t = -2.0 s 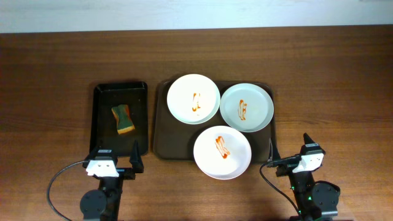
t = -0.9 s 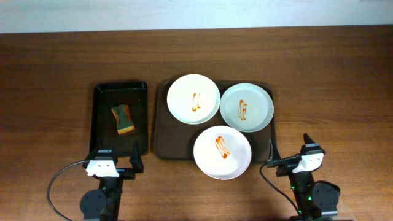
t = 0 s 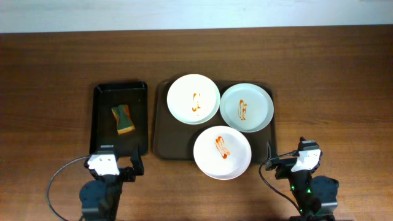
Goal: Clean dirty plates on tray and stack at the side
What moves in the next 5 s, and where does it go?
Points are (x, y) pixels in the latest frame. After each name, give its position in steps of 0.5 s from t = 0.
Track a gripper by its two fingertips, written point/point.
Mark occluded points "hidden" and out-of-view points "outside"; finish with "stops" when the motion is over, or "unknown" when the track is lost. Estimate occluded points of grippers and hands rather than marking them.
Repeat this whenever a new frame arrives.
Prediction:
green and yellow sponge: (123, 119) (123, 119) (123, 119) (123, 119) (123, 121) (126, 126) (125, 126) (129, 113) (141, 120) (146, 116) (139, 97)
small black tray: (120, 119) (120, 119) (120, 119) (120, 119) (120, 119) (120, 119) (120, 119) (120, 119) (122, 119) (129, 116) (128, 116)
pale pink plate: (222, 152) (222, 152) (226, 155) (219, 146) (222, 141) stops
robot's left gripper: (102, 144)/(134, 142) (100, 124)/(132, 120) (104, 119)/(135, 115) (115, 119)/(135, 116) (124, 121)/(124, 121) (113, 121)/(132, 118) (118, 120)/(129, 118) (127, 116)/(127, 116) (137, 116)/(137, 116) (146, 113)/(146, 113) (126, 77)/(126, 77)
robot's right gripper: (269, 142)/(300, 138) (247, 146)/(266, 144) (251, 155)/(251, 155) (244, 143)/(244, 143) (248, 139)/(248, 139) stops

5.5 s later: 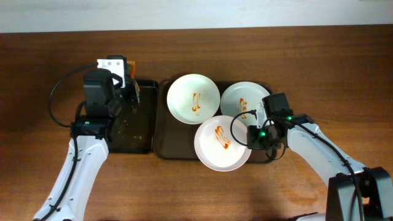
green and yellow sponge: (132, 77) (153, 112) (233, 143) (206, 130) (156, 117) (140, 115) (139, 115) (139, 115) (139, 115) (141, 116) (167, 123)
pale pink plate: (223, 144) (223, 144) (223, 144) (223, 148) (233, 135) (250, 113) (301, 118) (314, 120) stops
cream white plate: (193, 99) (193, 99) (193, 99) (193, 99) (193, 99) (193, 99) (193, 99) (193, 99) (193, 99) (192, 123) (192, 125)
robot's left gripper: (126, 74)/(126, 74) (150, 108)/(150, 108) (234, 137)/(234, 137) (213, 136)/(213, 136) (157, 112)/(157, 112) (133, 110)/(133, 110) (135, 110)/(135, 110) (135, 110)/(135, 110) (135, 111)/(135, 111) (138, 112)/(138, 112) (171, 115)/(171, 115)
robot's right gripper: (249, 142)/(249, 142) (249, 142)/(249, 142) (249, 143)/(249, 143) (249, 145)/(249, 145) (255, 130)/(255, 130) (267, 106)/(267, 106) (340, 122)/(340, 123) (236, 87)/(250, 81) (213, 90)/(222, 86) (210, 110)/(215, 108) (217, 123)/(217, 123)

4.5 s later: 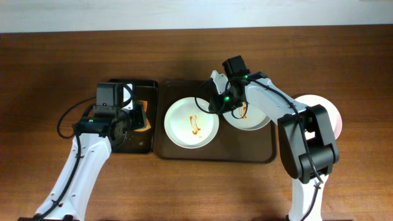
green and yellow sponge: (141, 116) (167, 123) (193, 130) (181, 123) (151, 121) (139, 122) stops
cream white plate: (192, 123) (192, 125) (193, 128) (193, 130) (191, 132) (195, 126) (207, 111) (228, 98) (260, 88) (299, 111) (315, 120)
pale blue plate: (247, 106) (247, 106) (247, 106) (247, 106) (247, 106) (247, 106) (247, 106) (247, 106) (247, 106) (247, 106) (239, 111)
robot's left gripper: (138, 112)/(138, 112) (171, 115)/(171, 115) (205, 128)/(205, 128) (181, 122)/(181, 122) (133, 117)/(133, 117) (127, 111)/(147, 113) (125, 117)/(148, 118) (125, 117)/(148, 118) (125, 117)/(148, 118) (126, 117)/(148, 118) (129, 117)/(148, 117)
robot's right gripper: (210, 110)/(215, 108) (217, 123)/(217, 123) (216, 124)/(217, 124) (217, 125)/(217, 125) (215, 130)/(216, 130) (215, 130)/(215, 130) (224, 104)/(224, 104) (232, 94)/(232, 94) (321, 92)/(321, 92) (301, 106)/(313, 115) (261, 125)/(265, 127)

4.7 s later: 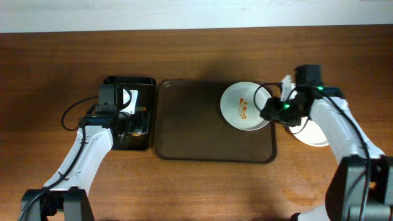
green and yellow sponge: (139, 122) (140, 122) (141, 122) (141, 122) (139, 89) (157, 91) (179, 104) (201, 116) (164, 118) (134, 118) (135, 121)
pale blue plate: (247, 106) (234, 115) (222, 124) (219, 125) (219, 125) (219, 125) (220, 124) (220, 124) (234, 116) (253, 106) (274, 95)
robot's left gripper: (126, 117)/(148, 118) (149, 113)/(162, 115) (124, 121)/(139, 119) (137, 120)/(138, 120) (137, 91)/(137, 91) (134, 96)/(134, 96) (223, 120)/(223, 120) (219, 123)/(219, 123) (155, 108)/(155, 108) (133, 121)/(133, 121) (120, 102)/(143, 104)
robot's right gripper: (262, 115)/(274, 118) (249, 129)/(249, 129) (245, 131)/(245, 131) (245, 131)/(245, 131) (245, 131)/(245, 131) (245, 131)/(245, 131) (245, 131)/(245, 131) (245, 131)/(245, 131) (245, 129)/(245, 129) (273, 99)/(274, 99) (304, 98)/(304, 98)

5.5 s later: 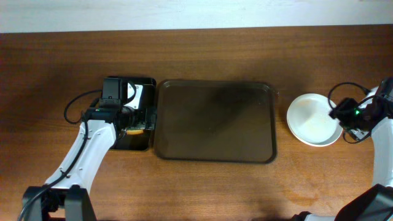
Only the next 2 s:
robot's left gripper: (126, 111)/(154, 114) (96, 143)/(130, 138) (93, 146)/(128, 141) stops
robot's right gripper: (330, 111)/(344, 124) (279, 142)/(312, 142) (280, 139)/(314, 134) (271, 139)/(303, 134) (271, 139)/(303, 134)

